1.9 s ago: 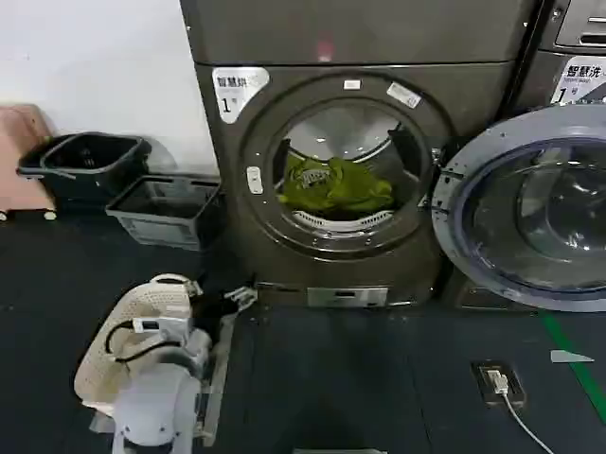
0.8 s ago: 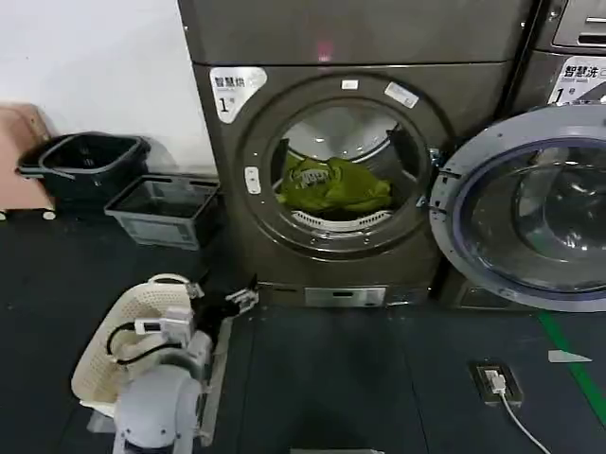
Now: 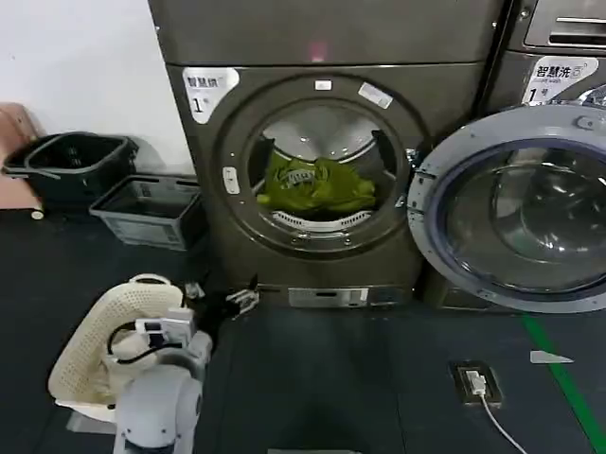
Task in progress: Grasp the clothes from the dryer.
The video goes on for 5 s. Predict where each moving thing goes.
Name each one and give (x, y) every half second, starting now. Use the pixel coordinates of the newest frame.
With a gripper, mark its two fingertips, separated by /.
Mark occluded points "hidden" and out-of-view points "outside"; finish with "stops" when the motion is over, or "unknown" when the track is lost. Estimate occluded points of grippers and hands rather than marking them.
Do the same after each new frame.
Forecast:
green shirt: (316, 186) (301, 186) (291, 186) (280, 187) (269, 187) (264, 188) (263, 189) (262, 195) (261, 200) (260, 209) (258, 219)

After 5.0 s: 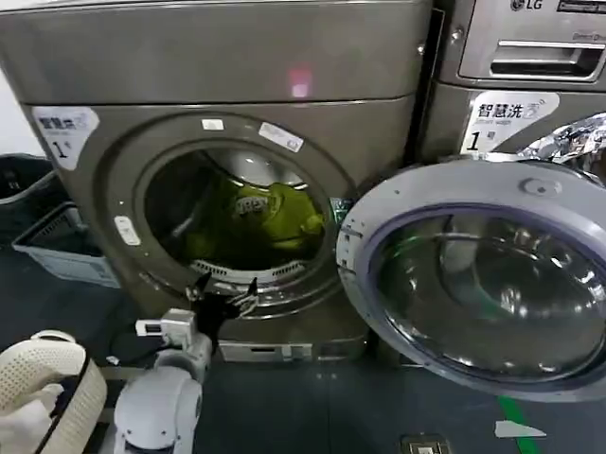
green shirt: (258, 219) (254, 231) (250, 244) (247, 258) stops
robot gripper: (210, 271)/(256, 277) (208, 271)/(255, 277) (208, 271)/(255, 278) (210, 273)/(255, 280) (211, 273)/(256, 279) (211, 259)/(256, 271) (212, 240)/(257, 260) (230, 238)/(261, 268) (238, 245)/(257, 282) (237, 254)/(251, 294) (237, 265)/(252, 301)

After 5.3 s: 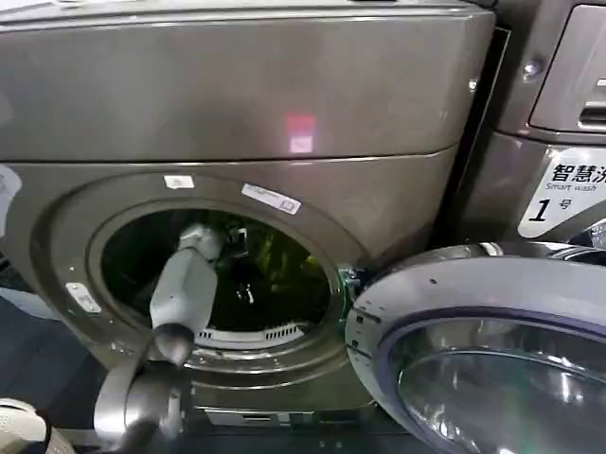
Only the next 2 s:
robot gripper: (237, 271)/(252, 305) (240, 289)/(247, 299) (244, 275)/(251, 283) (242, 238)/(250, 243) (235, 218)/(244, 222)

